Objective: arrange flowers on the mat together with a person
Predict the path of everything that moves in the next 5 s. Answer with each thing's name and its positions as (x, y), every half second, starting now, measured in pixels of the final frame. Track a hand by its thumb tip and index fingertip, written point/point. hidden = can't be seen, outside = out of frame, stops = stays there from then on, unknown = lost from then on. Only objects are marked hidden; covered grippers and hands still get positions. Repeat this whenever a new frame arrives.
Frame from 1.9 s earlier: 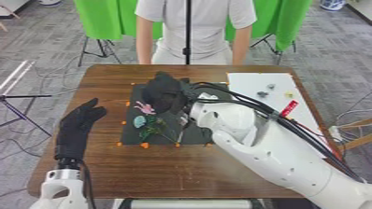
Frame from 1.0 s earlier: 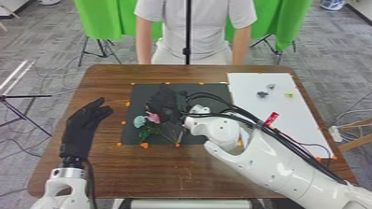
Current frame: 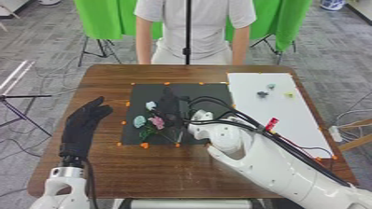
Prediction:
dark purple flower: (263, 94) (263, 94) (263, 94) hidden hidden hidden (263, 94) hidden hidden (173, 114) (172, 117)
left robot hand: (105, 113)/(112, 109) (105, 113)/(112, 109) (105, 113)/(112, 109) (107, 113)/(113, 109) (113, 110)/(120, 106) (118, 108)/(126, 103) (118, 110)/(127, 105) (116, 107)/(124, 102) stops
right robot hand: (163, 120)/(159, 113) (164, 121)/(160, 112) (167, 118)/(160, 109) (209, 43)/(208, 31) (234, 75)/(237, 64) (255, 99)/(261, 90) (258, 97)/(263, 88) (257, 94)/(262, 85) (254, 97)/(258, 89) (251, 100)/(256, 91) (251, 100)/(255, 92)
human hand: outside outside outside outside outside outside (195, 67)/(194, 76) (249, 86)/(249, 99) (202, 94)/(201, 105) (174, 95)/(172, 105) (168, 78)/(165, 86)

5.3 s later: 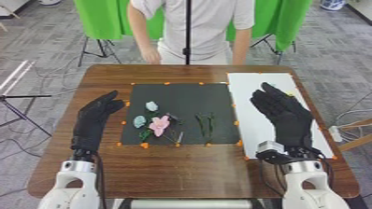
yellow flower: (289, 95) hidden (289, 95) (289, 95) hidden hidden hidden (207, 96) (204, 105) (203, 109) (203, 110)
right robot hand: (251, 99)/(255, 92) (266, 99)/(256, 93) (270, 82)/(274, 69) (280, 88)/(285, 76) (284, 99)/(288, 90) (265, 99)/(267, 91) (239, 97)/(239, 90) (214, 95)/(211, 89) (206, 103)/(202, 97) (206, 106)/(202, 101) (206, 107)/(202, 101)

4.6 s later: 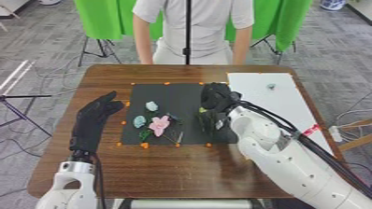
small light blue flower: (271, 87) (271, 87) (271, 87) hidden hidden hidden (271, 87) (247, 106) (226, 120) (221, 122) (221, 122)
left robot hand: (116, 109)/(123, 104) (116, 109)/(124, 104) (116, 109)/(125, 104) (117, 109)/(125, 104) (118, 109)/(126, 104) (119, 110)/(127, 104) (120, 110)/(128, 105) (120, 110)/(129, 105) stops
right robot hand: (206, 107)/(202, 101) (206, 107)/(202, 101) (211, 107)/(207, 99) (231, 102)/(231, 94) (250, 97)/(255, 89) (261, 98)/(269, 88) (259, 102)/(266, 92) (257, 102)/(262, 94) stops
human hand: outside outside outside outside outside outside (255, 69)/(252, 76) (253, 99)/(249, 106) (247, 98)/(245, 104) (257, 83)/(257, 90) outside

